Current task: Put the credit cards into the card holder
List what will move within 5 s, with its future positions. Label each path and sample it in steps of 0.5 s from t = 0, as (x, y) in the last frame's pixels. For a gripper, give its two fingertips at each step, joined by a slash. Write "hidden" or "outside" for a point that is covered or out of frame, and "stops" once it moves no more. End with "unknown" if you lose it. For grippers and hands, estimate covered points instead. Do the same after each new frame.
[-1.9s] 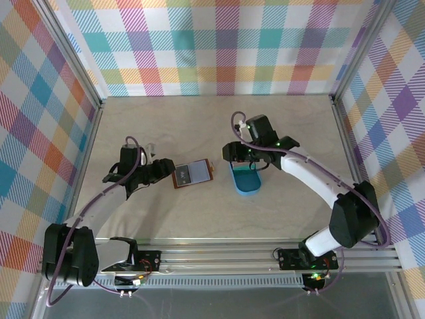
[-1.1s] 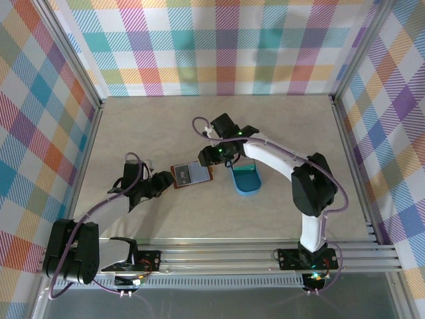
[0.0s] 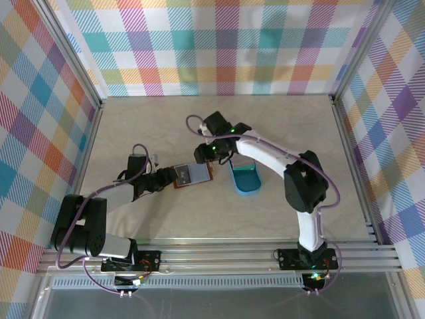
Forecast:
brown leather card holder: (193, 173) (193, 173) (193, 173) (193, 173) (193, 173) (193, 173) (192, 174) (193, 177) (197, 184) (189, 183) (184, 182)
robot's left gripper: (171, 180)/(177, 175) (170, 180)/(176, 175) (170, 179)/(176, 175) (170, 179)/(176, 175) (169, 179)/(175, 175) (168, 178)/(175, 174) (167, 178)/(174, 174) (164, 179)/(171, 174) (163, 183)/(170, 178) stops
robot's right gripper: (200, 160)/(209, 156) (202, 160)/(212, 157) (209, 164)/(221, 161) (212, 164)/(225, 162) (207, 163)/(219, 161) (208, 164)/(216, 162) (213, 165)/(213, 165) (215, 176)/(216, 176) (219, 188)/(220, 188) (207, 182)/(207, 182) (206, 179)/(206, 179)

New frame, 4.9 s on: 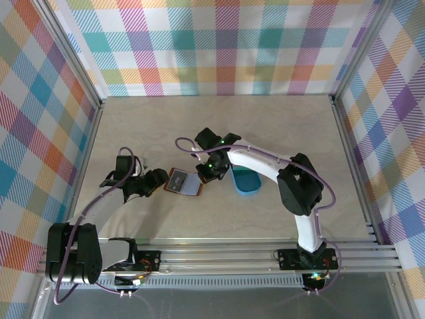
robot's left gripper: (159, 185)/(167, 178) (159, 185)/(171, 177) (161, 181)/(173, 174) (164, 182)/(176, 175) (165, 181)/(177, 175) (166, 182)/(178, 176) (168, 182)/(180, 176) stops
robot's right gripper: (205, 180)/(205, 180) (204, 171)/(210, 169) (200, 171)/(210, 169) (200, 171)/(210, 170) (200, 172)/(210, 170) (200, 172)/(210, 171) (200, 176)/(210, 175) (201, 177)/(209, 176) (199, 172)/(210, 170) (205, 173)/(216, 171) (203, 178)/(212, 176)

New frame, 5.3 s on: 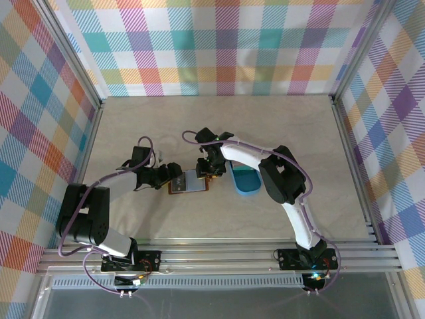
brown leather card holder: (189, 181) (189, 181) (189, 181) (189, 181) (189, 181) (190, 181) (193, 180) (197, 179) stops
robot's left gripper: (170, 180)/(182, 173) (166, 180)/(179, 173) (168, 182)/(181, 176) (169, 182)/(182, 176) (169, 183)/(182, 177) (170, 181)/(184, 176) (178, 175)/(190, 169) (188, 173)/(200, 167) (191, 174)/(203, 169) (193, 174)/(204, 169) (190, 171)/(200, 166)
robot's right gripper: (202, 178)/(211, 176) (201, 178)/(211, 177) (201, 178)/(210, 177) (201, 178)/(210, 177) (201, 178)/(210, 177) (201, 178)/(210, 177) (201, 177)/(210, 177) (200, 175)/(209, 176) (206, 175)/(215, 176) (211, 167)/(220, 168) (216, 165)/(226, 166)

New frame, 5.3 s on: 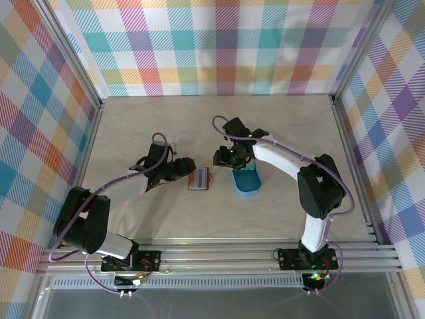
robot's left gripper: (186, 170)/(194, 166) (173, 170)/(182, 165) (172, 174)/(174, 172) (186, 173)/(188, 171) (191, 175)/(192, 175) (194, 176)/(194, 176) (195, 181)/(195, 181) stops
robot's right gripper: (217, 165)/(227, 166) (218, 165)/(227, 166) (218, 165)/(227, 166) (218, 167)/(227, 168) (217, 167)/(226, 168) (217, 168)/(226, 168) (213, 172)/(222, 171) (211, 173)/(218, 173) (208, 175)/(215, 175) (207, 179)/(213, 178) (204, 180)/(211, 179)

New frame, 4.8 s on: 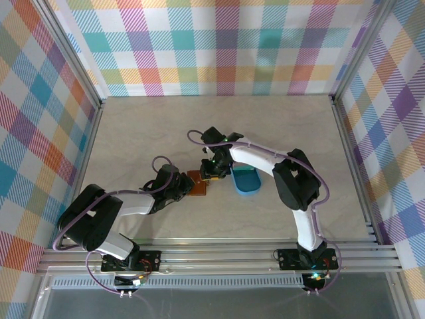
robot's right gripper: (205, 179)/(212, 178) (205, 180)/(211, 179) (204, 178)/(210, 177) (205, 181)/(210, 181) (206, 181)/(208, 181) (205, 181)/(209, 181) (204, 179)/(210, 178) (204, 179)/(209, 178) (206, 178)/(207, 178) (203, 177)/(204, 177) (202, 179)/(202, 179)

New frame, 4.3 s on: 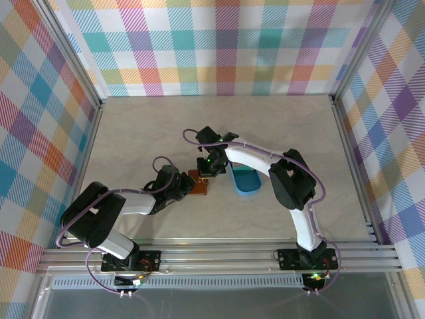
robot's right gripper: (203, 177)/(204, 177) (202, 179)/(202, 179) (202, 180)/(202, 180) (201, 180)/(201, 180) (200, 180)/(200, 180) (199, 181)/(200, 181) (201, 179)/(201, 179) (201, 179)/(201, 179) (202, 178)/(203, 178) (207, 174)/(207, 174) (210, 170)/(210, 170)

